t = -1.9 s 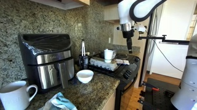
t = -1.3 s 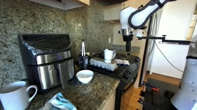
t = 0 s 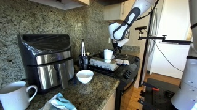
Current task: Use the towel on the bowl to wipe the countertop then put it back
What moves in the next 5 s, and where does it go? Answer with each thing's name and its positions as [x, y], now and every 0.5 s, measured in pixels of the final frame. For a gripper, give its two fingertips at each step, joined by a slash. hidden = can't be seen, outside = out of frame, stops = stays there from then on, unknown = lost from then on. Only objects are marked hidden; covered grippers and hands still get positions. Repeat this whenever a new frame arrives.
gripper: [120, 53]/[116, 57] [119, 52]/[115, 56] [120, 50]/[115, 53] [121, 48]/[116, 51] [121, 49]/[115, 53] [120, 50]/[114, 54] [119, 52]/[113, 55] [118, 52]/[112, 56] stops

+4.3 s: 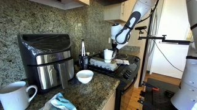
white patterned towel: [118, 59] [118, 59] [118, 59] [118, 59] [118, 59] [118, 59] [118, 59] [118, 59] [118, 57] [117, 56] [116, 54]
gripper: [117, 53]/[113, 56] [117, 53]/[112, 57] [116, 53]/[112, 57] [116, 53]/[112, 57] [115, 55]/[113, 57] [114, 56]/[114, 56] [114, 56]/[114, 56] [114, 53]/[113, 53] [114, 49]/[114, 49] [115, 47]/[115, 47] [116, 45]/[115, 45]

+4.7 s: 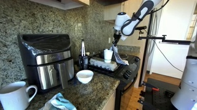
white patterned towel: [117, 56] [116, 52] [115, 49] [114, 46] [113, 41] [113, 36] [112, 35] [111, 35] stops
gripper: [115, 46]/[115, 46] [116, 43]/[115, 44] [116, 38]/[116, 39] [116, 33]/[115, 34] [115, 27]/[114, 27] [115, 22]/[115, 22] [114, 21]/[113, 21] stops

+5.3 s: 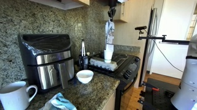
white patterned towel: [110, 37] [106, 38] [103, 44] [103, 50] [103, 56] [103, 59] [103, 60] [103, 67] [103, 77] [103, 80] [103, 83]
gripper: [111, 21]/[111, 21] [107, 22]/[107, 22] [104, 25]/[104, 25] [105, 33]/[105, 33] [105, 39]/[105, 39] [106, 42]/[106, 42] [106, 42]/[106, 42] [105, 50]/[105, 50] [104, 68]/[104, 68] [103, 83]/[103, 83] [98, 91]/[98, 91]

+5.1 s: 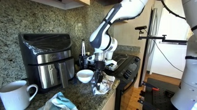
white patterned towel: [103, 83] [105, 79] [105, 84] [102, 86] [103, 84] [104, 86] [101, 89] [100, 88] [101, 86] [100, 82] [99, 79]
white paper cup: [109, 56] [113, 56] [126, 61] [138, 70] hidden hidden hidden hidden hidden hidden hidden
gripper: [97, 89]/[98, 90] [102, 84]/[102, 84] [100, 91]/[100, 91] [89, 91]/[89, 91] [94, 86]/[94, 86] [96, 89]/[97, 89] [86, 92]/[87, 92] [88, 87]/[88, 87] [90, 83]/[90, 83] [89, 79]/[89, 79] [91, 71]/[91, 71]

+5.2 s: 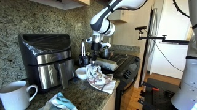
white patterned towel: [99, 78] [100, 73] [101, 66] [102, 60] [103, 55] [106, 52] [108, 49] [108, 49] [109, 49] [109, 50] [109, 52]
grey egg carton: [103, 64] [103, 64] [103, 64] [103, 64] [104, 63] [104, 61] [106, 60] stops
gripper: [92, 66]/[92, 66] [98, 58]/[98, 58] [101, 51]/[101, 51] [103, 44]/[103, 44] [105, 40]/[105, 40] [108, 37]/[108, 37] [109, 36]/[108, 36] [110, 35]/[110, 36] [112, 35]/[112, 35] [112, 39]/[112, 39] [111, 43]/[111, 43]

